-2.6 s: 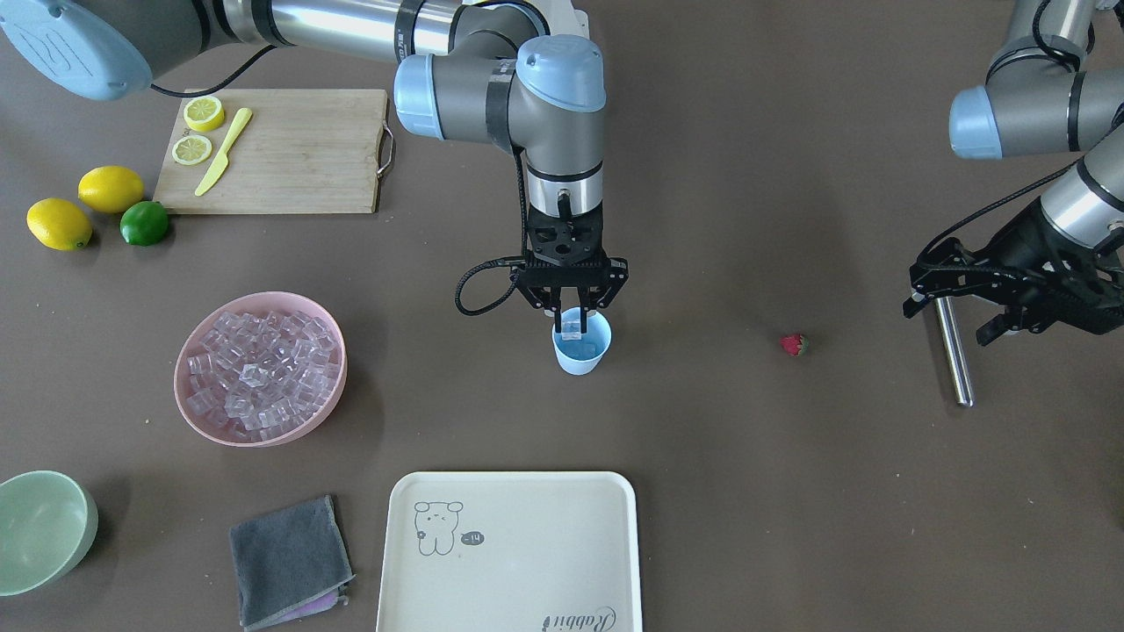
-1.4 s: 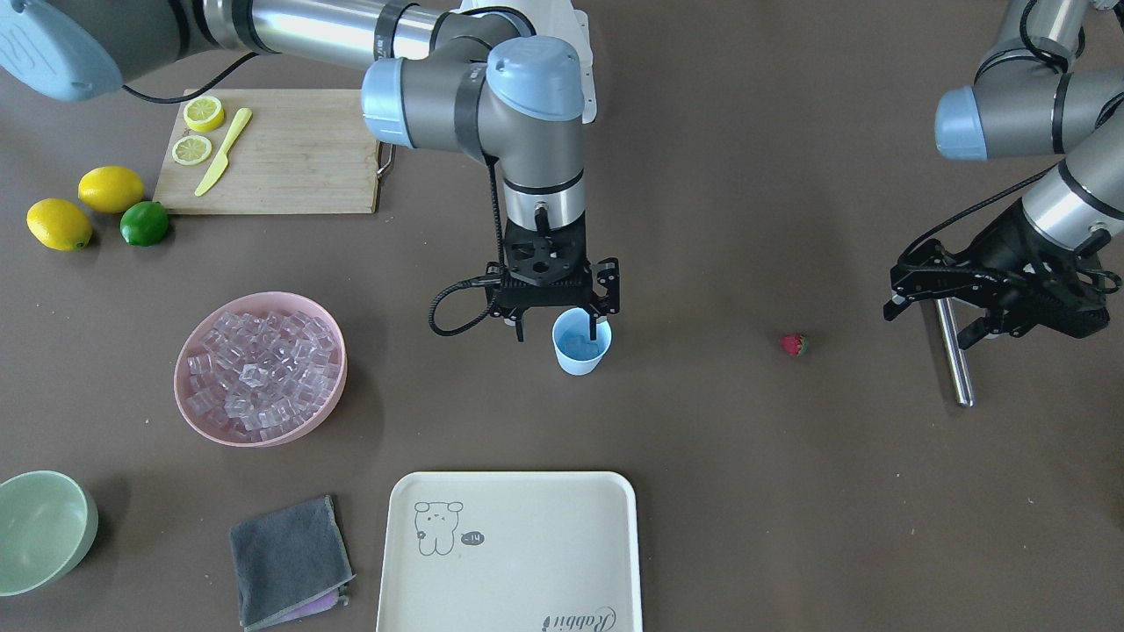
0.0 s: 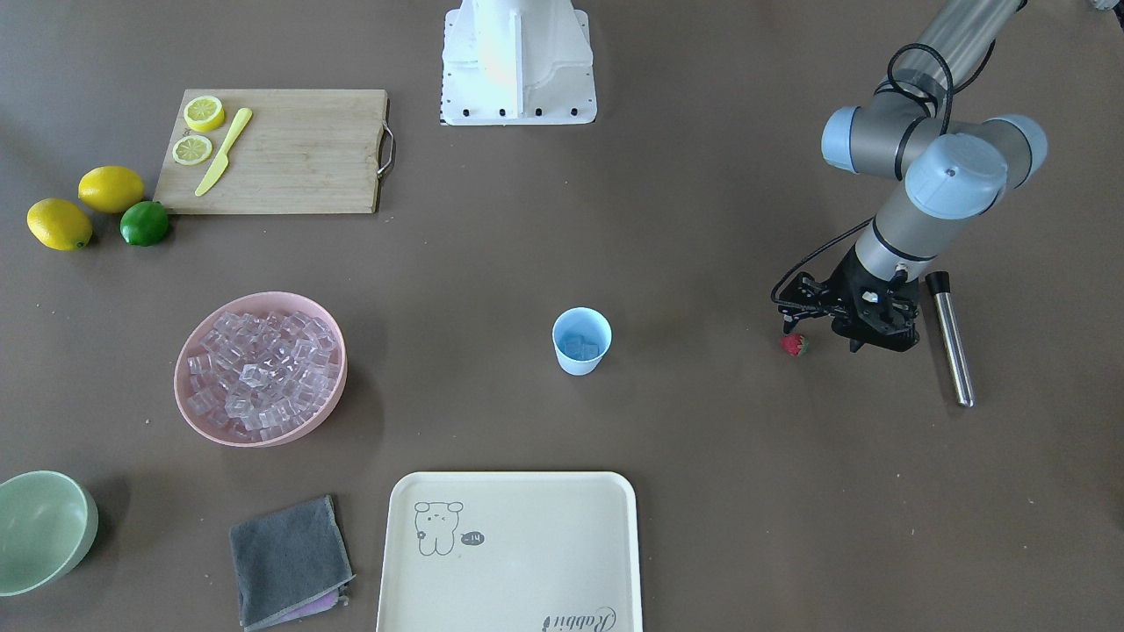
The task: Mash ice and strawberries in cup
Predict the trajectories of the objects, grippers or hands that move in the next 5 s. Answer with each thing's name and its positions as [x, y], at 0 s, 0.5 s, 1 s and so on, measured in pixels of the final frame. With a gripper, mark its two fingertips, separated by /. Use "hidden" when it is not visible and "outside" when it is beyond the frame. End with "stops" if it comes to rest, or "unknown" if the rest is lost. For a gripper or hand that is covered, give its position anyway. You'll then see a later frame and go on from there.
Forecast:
red strawberry: [794, 346] [794, 346] [794, 346] [793, 346] [791, 347] [789, 347] [766, 344] [684, 332] [608, 322] [584, 328] [583, 331]
robot's left gripper: [850, 346]/[789, 329] [842, 356]/[782, 341] [834, 355]/[777, 340] [821, 356]/[783, 347] [813, 353]/[780, 346] [807, 352]/[779, 345] [794, 355]/[772, 349] [727, 357]/[702, 349] [624, 331]/[599, 321] [598, 336]/[574, 326] [599, 340]/[572, 329]

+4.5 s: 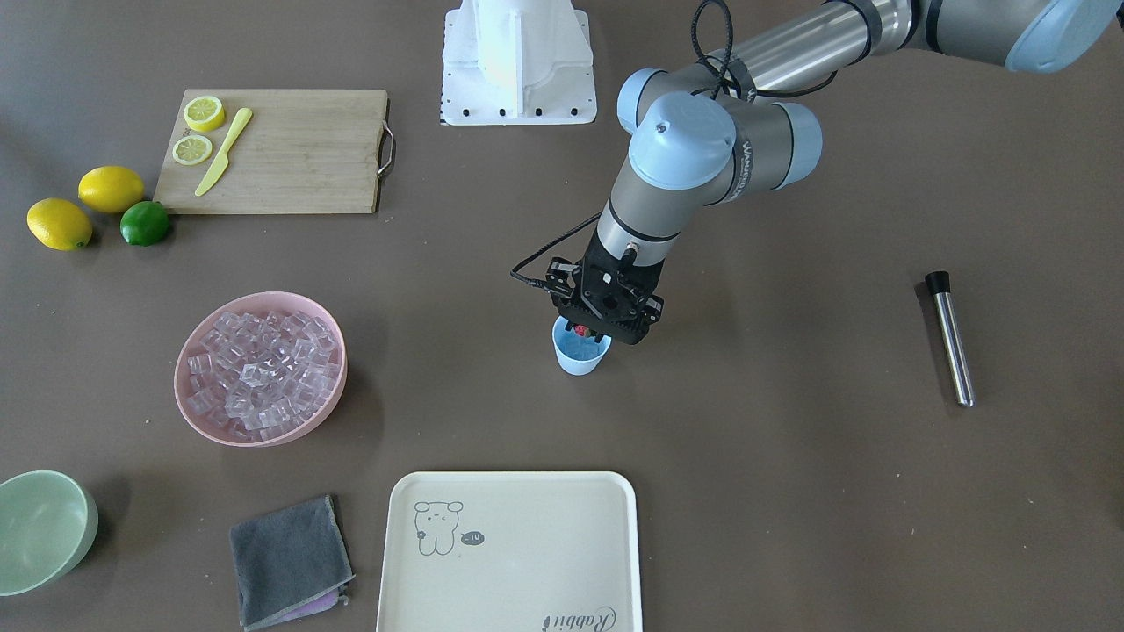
steel muddler with black tip: [950, 339] hidden hidden hidden hidden [950, 339] [950, 339] [950, 339] [932, 352] [911, 366] [845, 369]
robot's left gripper: [598, 336]/[573, 326] [600, 340]/[572, 329] [643, 349]/[579, 328] [849, 391]/[780, 383] [998, 393]/[930, 386] [1027, 391]/[964, 386] [1003, 384]/[941, 377] [991, 381]/[933, 374] [965, 383]/[943, 380] [944, 398]/[925, 394] [886, 445]/[862, 439]

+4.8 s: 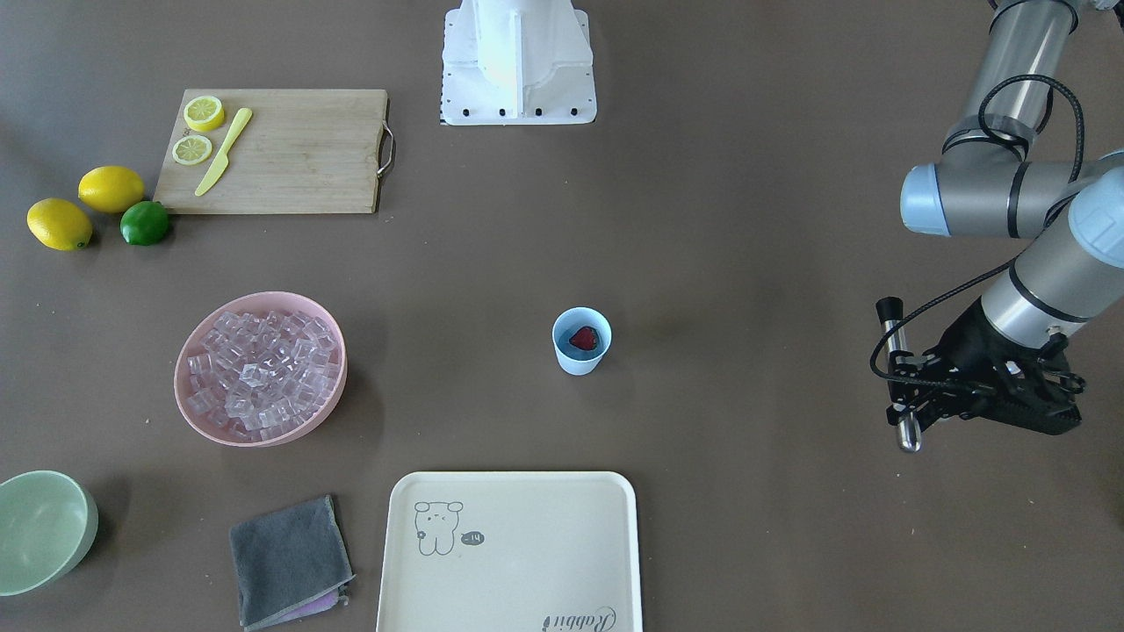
steel muddler with black tip: [899, 374] [776, 362] [654, 350] [596, 349] [593, 359] [591, 369] [591, 375] [593, 379] [595, 387] [593, 382] [591, 375]
robot's left gripper: [916, 423]/[895, 418] [807, 445]/[783, 439] [641, 390]/[618, 382] [622, 396]/[599, 387] [615, 404]/[592, 396] [603, 399]/[580, 392] [605, 410]/[583, 404] [608, 410]/[586, 404] [617, 422]/[592, 414] [621, 422]/[597, 414] [612, 405]/[590, 398]

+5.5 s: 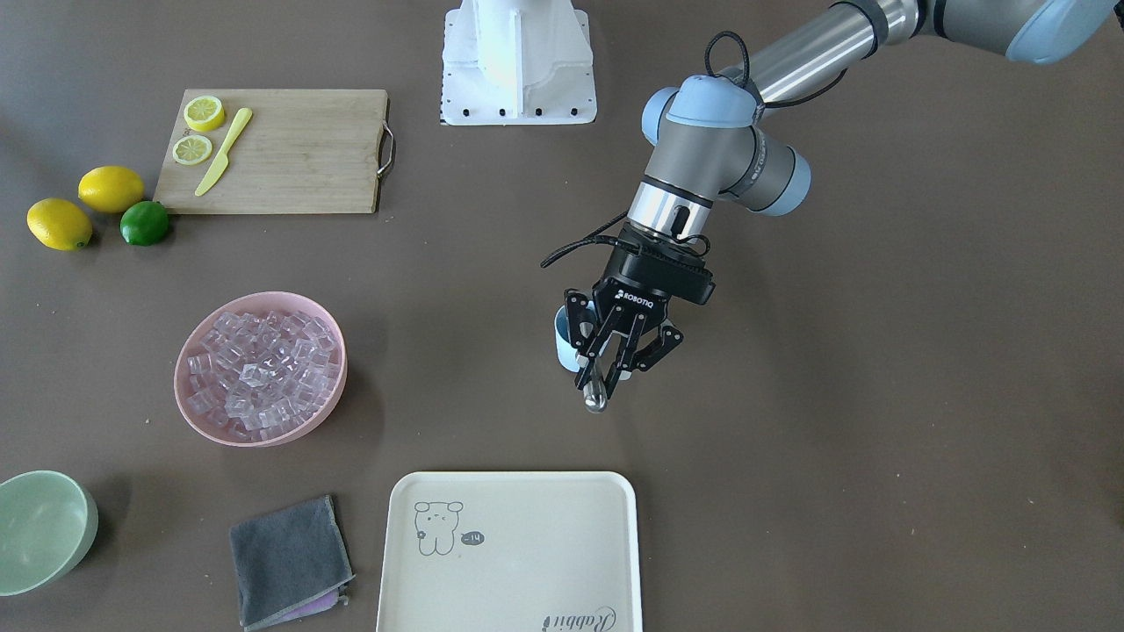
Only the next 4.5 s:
steel muddler with black tip: [588, 369] [630, 386] [728, 399] [880, 394] [904, 363] [927, 336] stops
robot's left gripper: [603, 396]/[582, 389] [616, 413]/[593, 405] [736, 453]/[712, 447] [933, 446]/[910, 442] [971, 398]/[951, 394] [940, 379]/[921, 375] [1010, 387]/[960, 379] outside/[1104, 374] outside outside

